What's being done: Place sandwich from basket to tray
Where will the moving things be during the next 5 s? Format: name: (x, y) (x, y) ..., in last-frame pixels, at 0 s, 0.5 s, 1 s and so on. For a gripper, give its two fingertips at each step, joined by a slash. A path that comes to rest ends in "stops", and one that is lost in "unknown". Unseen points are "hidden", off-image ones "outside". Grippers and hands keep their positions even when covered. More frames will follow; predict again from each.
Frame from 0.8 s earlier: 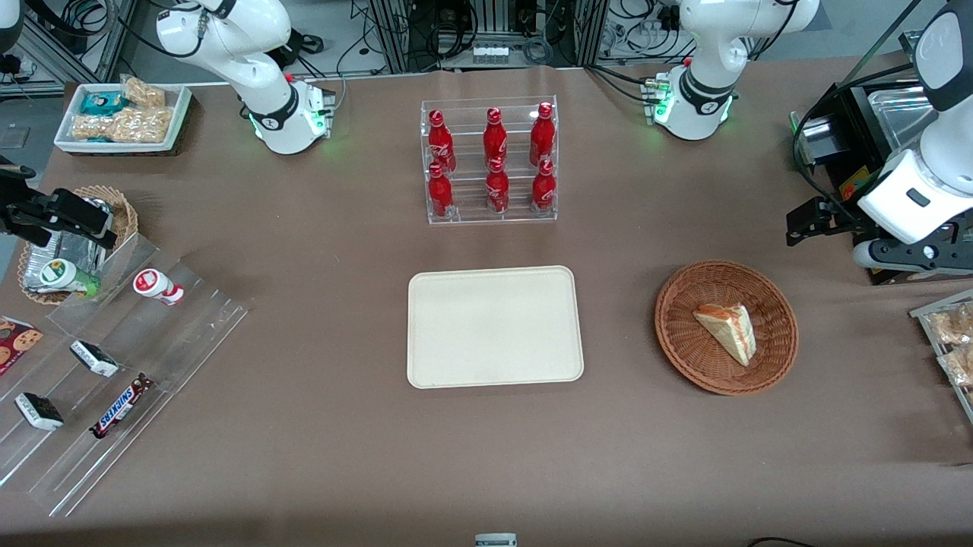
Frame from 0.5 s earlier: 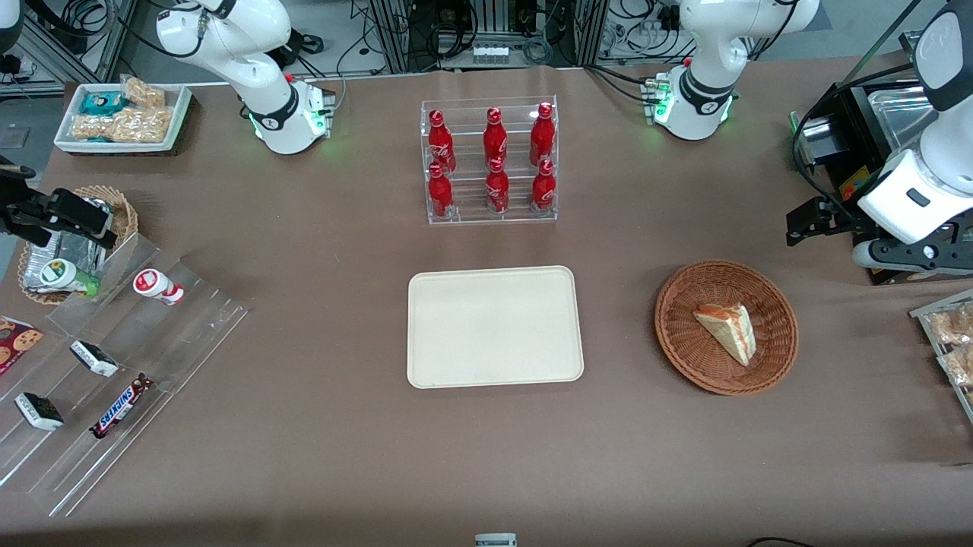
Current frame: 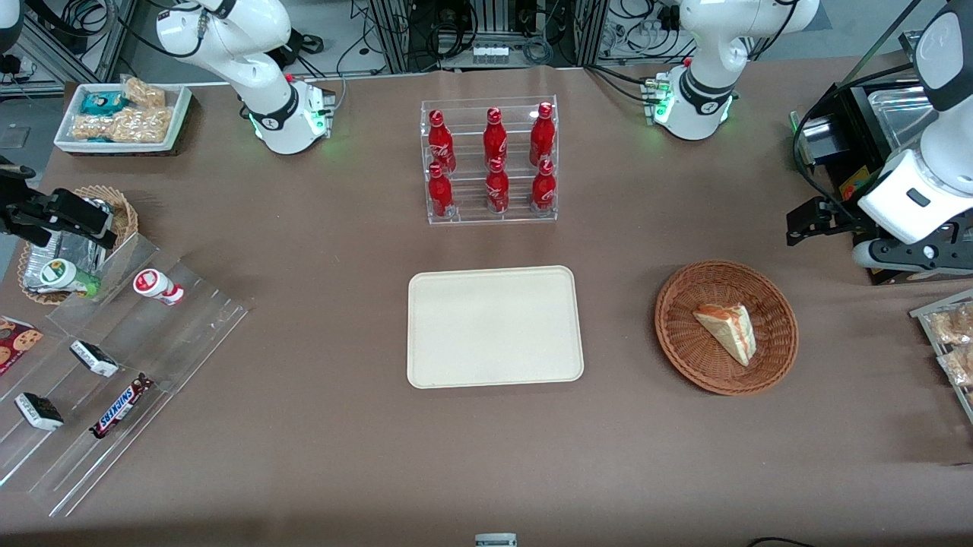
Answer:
triangular sandwich: (730, 330) (730, 330) (730, 330) (730, 330) (730, 330) (730, 330) (730, 333) (693, 343) (596, 336) (531, 329) (496, 324)
gripper: (791, 241)/(853, 245) (782, 247)/(841, 250) (758, 281)/(808, 282) (750, 297)/(795, 292) (744, 324)/(772, 294) (725, 332)/(748, 300) (726, 331)/(736, 315) (704, 340)/(710, 332) (590, 319)/(596, 316) (516, 309)/(523, 307) (494, 306)/(501, 305)

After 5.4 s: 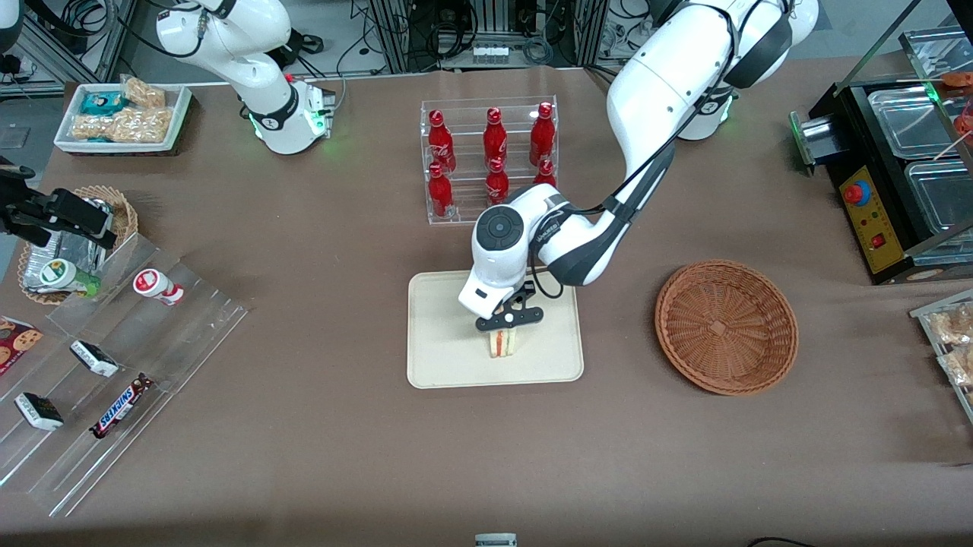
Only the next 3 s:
gripper: (497, 309)/(506, 308) (475, 318)/(514, 309) (543, 317)/(592, 305) (633, 328)/(683, 315) (704, 301)/(758, 293) (761, 271)/(820, 271) (822, 237)/(888, 240)

